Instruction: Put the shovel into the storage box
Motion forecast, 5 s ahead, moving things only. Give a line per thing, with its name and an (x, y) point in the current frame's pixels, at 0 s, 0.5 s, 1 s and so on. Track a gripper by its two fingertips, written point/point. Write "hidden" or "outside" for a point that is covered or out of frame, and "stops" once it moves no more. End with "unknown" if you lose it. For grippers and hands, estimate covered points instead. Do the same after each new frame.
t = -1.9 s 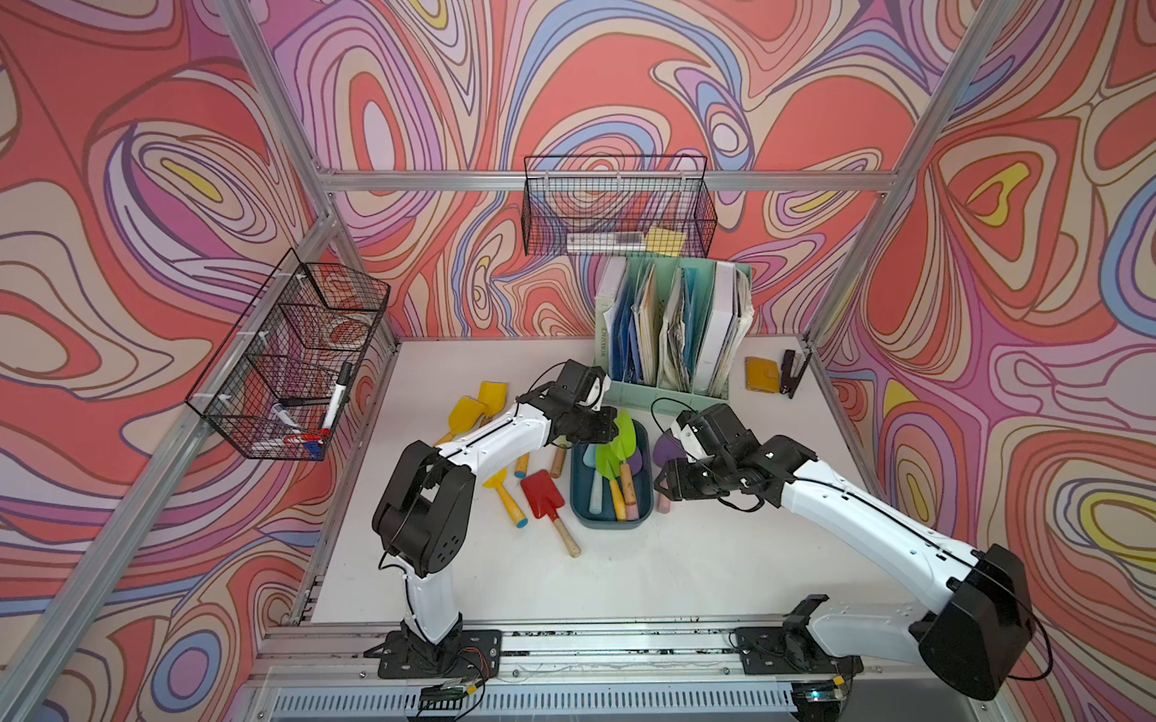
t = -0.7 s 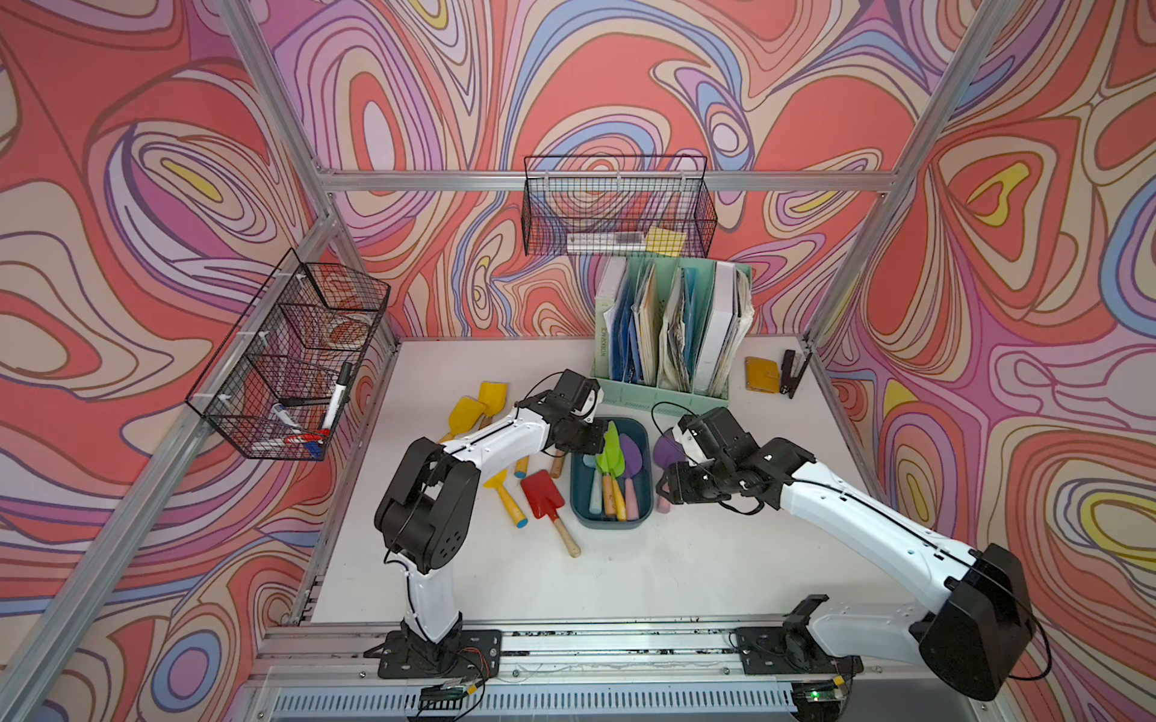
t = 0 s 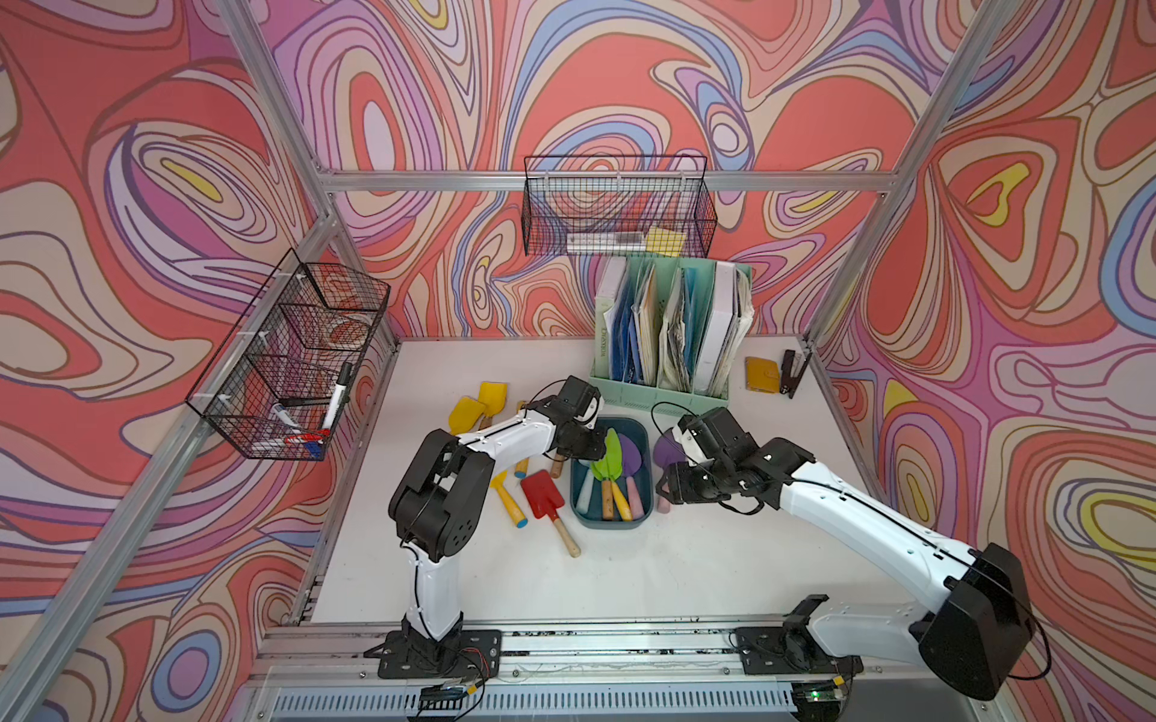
purple shovel with pink handle: (667, 467) (667, 467) (667, 467) (667, 467) (667, 467) (667, 466) (667, 458) (656, 446) (646, 444) stops
robot's left gripper: (599, 451)/(606, 452) (595, 452)/(612, 454) (600, 445)/(622, 448) (596, 423)/(625, 427) (592, 432)/(622, 434) (596, 430)/(625, 432) (608, 431)/(636, 431) (624, 436)/(646, 435) (630, 437)/(644, 436) stops
robot's right gripper: (659, 490)/(681, 489) (659, 490)/(681, 490) (663, 490)/(687, 492) (663, 490)/(685, 495) (658, 493)/(678, 498) (664, 500)/(675, 503) (671, 487)/(682, 489) (657, 490)/(667, 490) stops

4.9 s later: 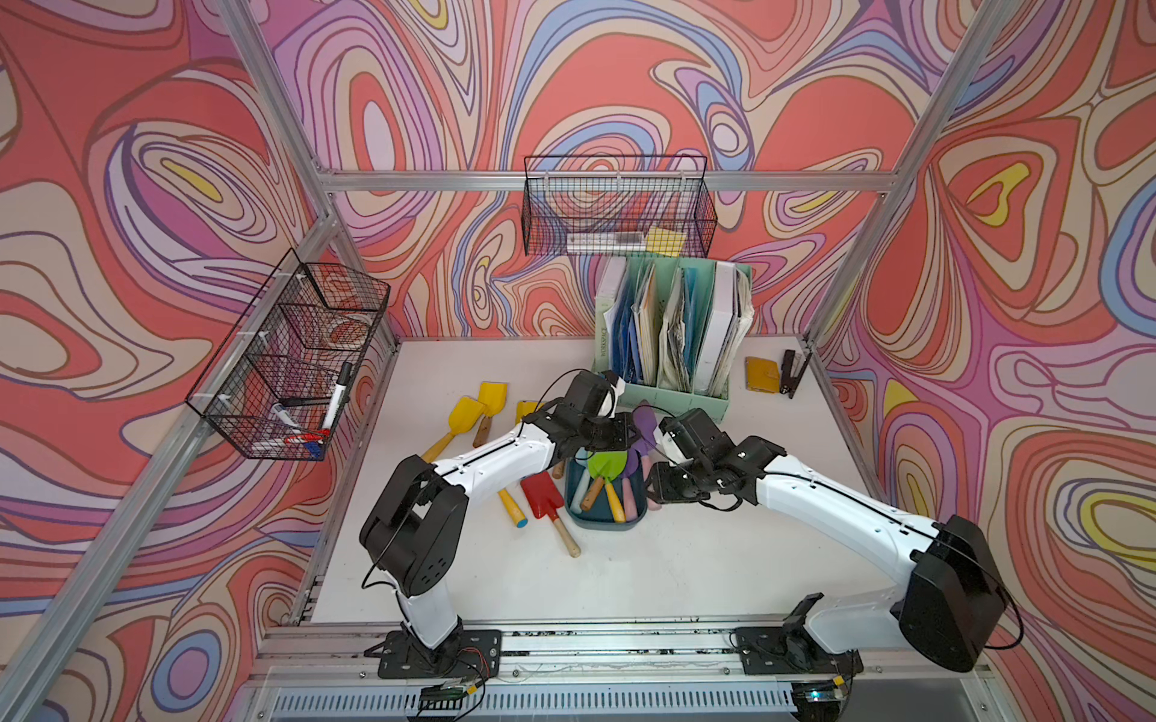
purple shovel with pink handle: (647, 446) (632, 453) (623, 461) (623, 469) stops
robot's left gripper: (638, 435)/(639, 435) (616, 442)/(617, 442) (611, 451)/(613, 451) (611, 458)/(612, 458) (604, 460)/(617, 459) (599, 459)/(619, 458) (596, 447)/(621, 447) (544, 428)/(569, 424) (548, 453)/(568, 450) (546, 462)/(564, 458) (548, 466)/(565, 463)

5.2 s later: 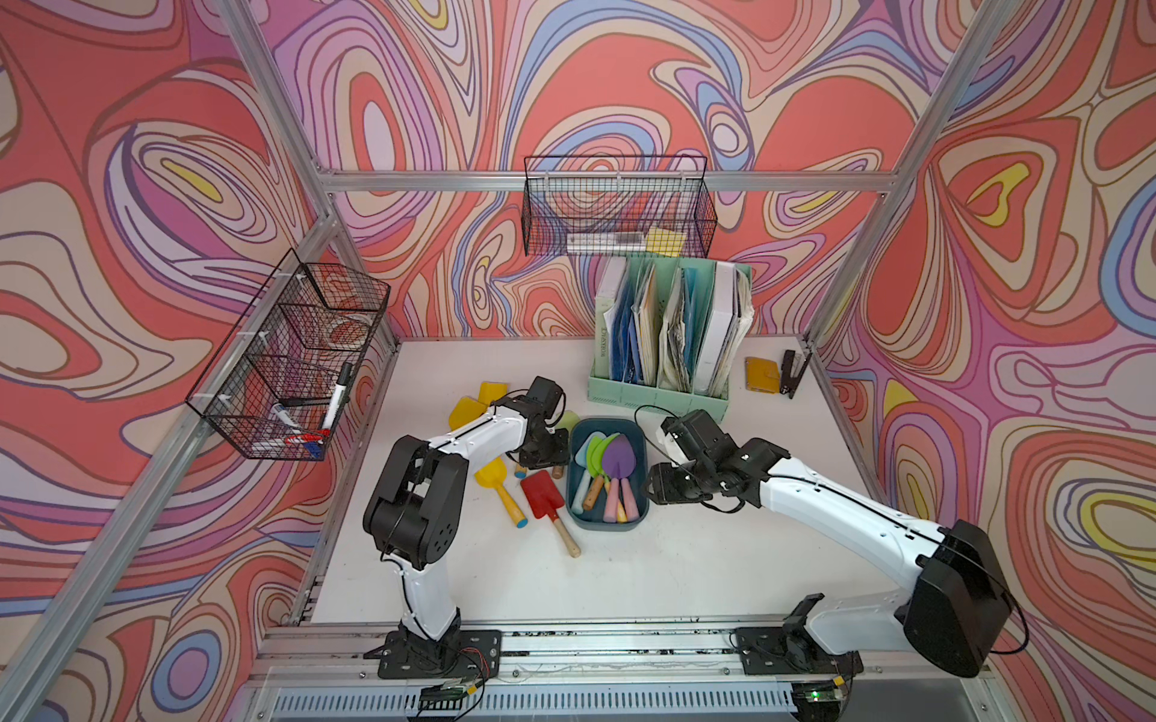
pale green shovel with wooden handle: (562, 442) (563, 442) (564, 442) (564, 440) (560, 435) (567, 428) (573, 420) (583, 413) stops
robot's left gripper: (550, 464)/(568, 461) (555, 463)/(568, 461) (555, 464)/(569, 462) (558, 463)/(567, 462) (552, 454)/(563, 454) (546, 430)/(556, 429) (566, 440)/(576, 438) (581, 441)/(591, 439) (585, 452)/(594, 450) stops
robot's right gripper: (644, 491)/(663, 490) (644, 491)/(663, 491) (643, 491)/(663, 491) (643, 493)/(662, 492) (642, 493)/(661, 492) (633, 482)/(652, 482) (602, 439)/(618, 439) (596, 426)/(611, 428) (600, 417)/(612, 419) (600, 416)/(606, 418) (602, 415)/(603, 415)

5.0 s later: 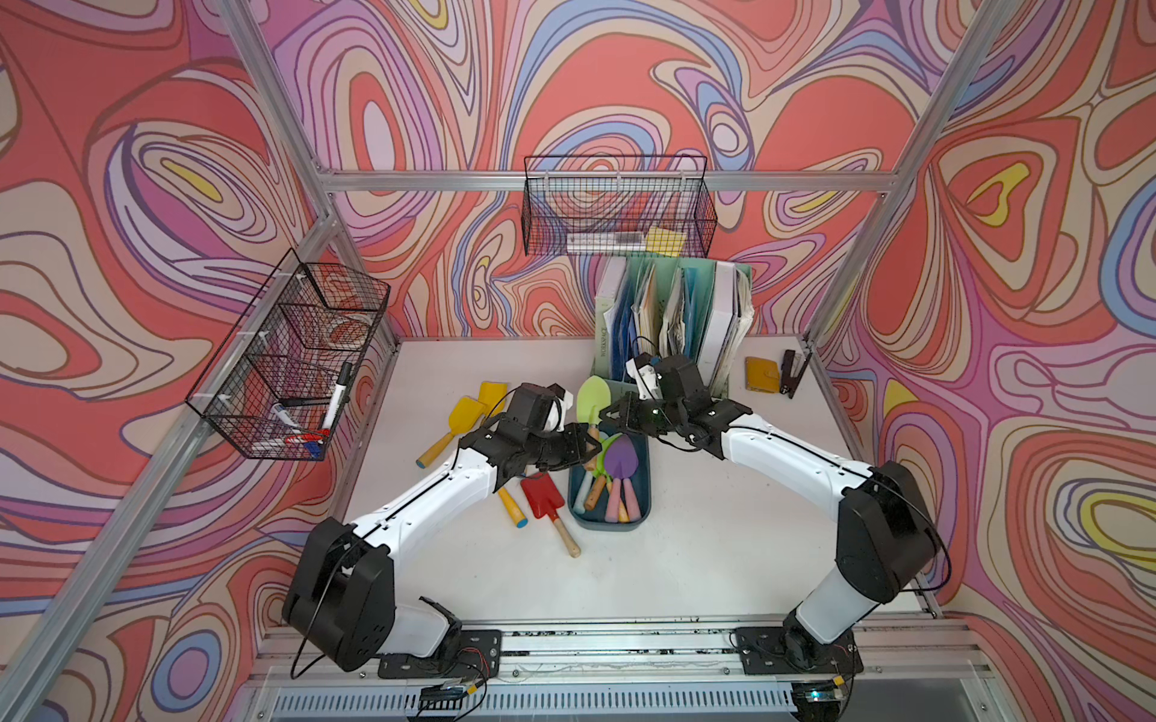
pale green shovel with wooden handle: (591, 417) (594, 418) (603, 444) (607, 458) (609, 465) stops
robot's left gripper: (591, 452)/(600, 449) (582, 454)/(611, 445) (576, 450)/(610, 442) (574, 451)/(609, 443) (574, 452)/(608, 445) (572, 454)/(607, 447) (569, 470)/(605, 462) (547, 511)/(585, 499) (535, 556)/(570, 536) (543, 565)/(575, 545) (552, 559)/(578, 541)
robot's right gripper: (602, 415)/(603, 415) (603, 416)/(604, 416) (612, 444)/(612, 444) (613, 451)/(614, 452) (616, 459)/(617, 460) (619, 463)/(622, 464) (615, 460)/(626, 464) (618, 459)/(631, 463) (624, 446)/(637, 451) stops

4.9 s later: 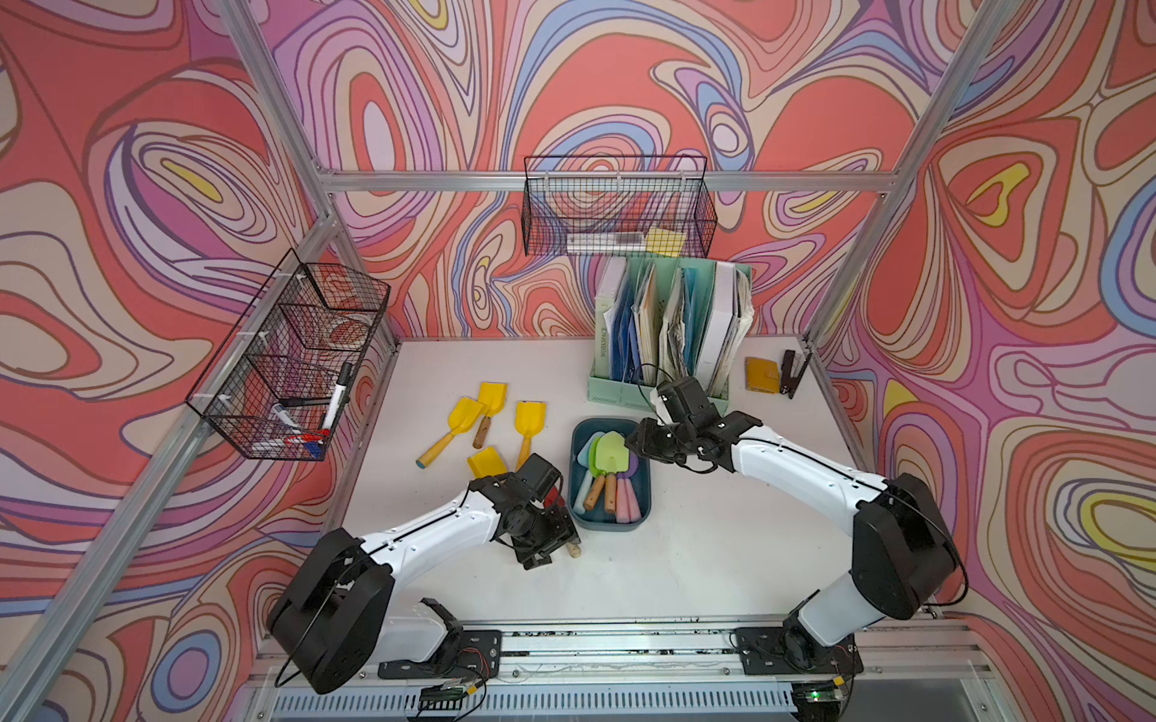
red shovel with wooden handle: (551, 509) (551, 511) (550, 507) (553, 490) (565, 455) (581, 445) (587, 446) stops
robot's left gripper: (550, 560)/(578, 541) (559, 553)/(574, 544) (560, 551)/(569, 546) (555, 535)/(564, 529) (574, 496)/(583, 492) (589, 491)/(598, 488) (590, 493)/(599, 490) (590, 495)/(599, 491) (595, 497)/(605, 494) (591, 498)/(610, 492) (581, 497)/(623, 486)
robot's right gripper: (627, 443)/(640, 447) (628, 443)/(640, 447) (627, 443)/(639, 447) (626, 444)/(638, 447) (611, 437)/(621, 440) (601, 430)/(610, 433) (605, 427)/(614, 430) (602, 426)/(611, 429) (599, 428)/(606, 430) stops

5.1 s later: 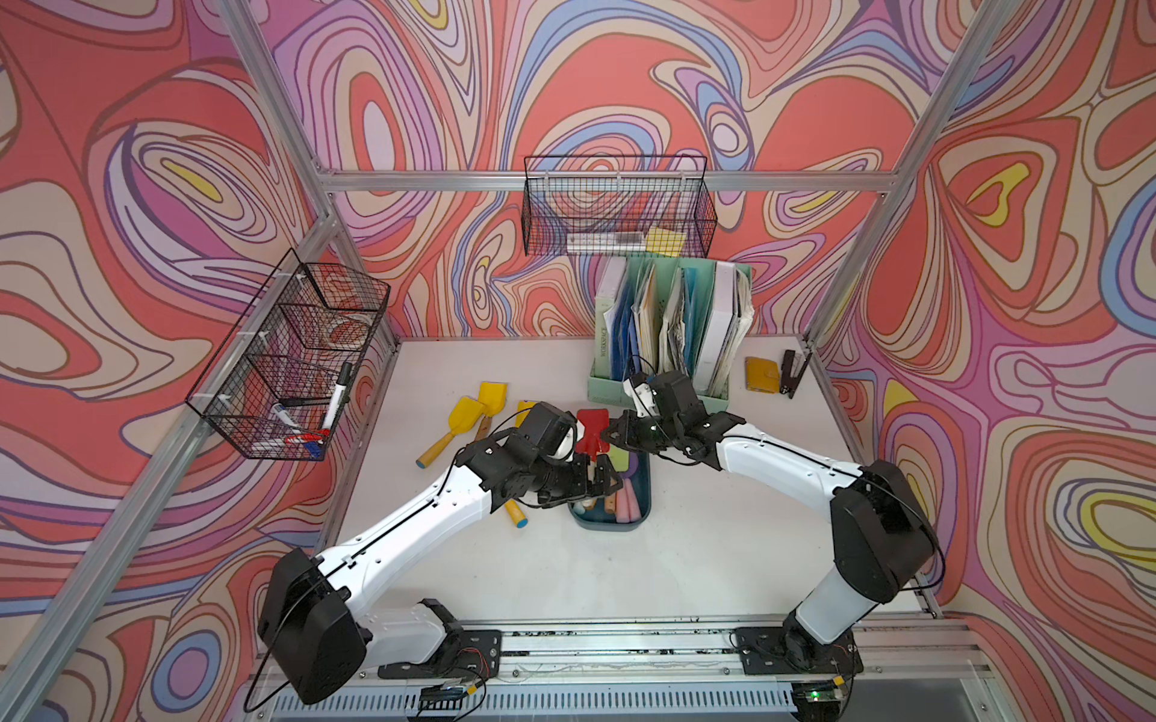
robot's left gripper: (579, 494)/(621, 485) (573, 488)/(616, 481) (566, 484)/(610, 477) (565, 485)/(608, 478) (564, 489)/(607, 481) (564, 492)/(607, 484) (557, 496)/(602, 488) (521, 483)/(566, 471) (510, 467)/(552, 460) (509, 465)/(543, 461) (512, 463)/(542, 460)
robot's right gripper: (602, 435)/(603, 436) (601, 447)/(602, 447) (603, 459)/(603, 459) (601, 458)/(602, 459) (601, 458)/(602, 458) (602, 457)/(604, 457) (600, 456)/(609, 458) (605, 451)/(619, 454) stops

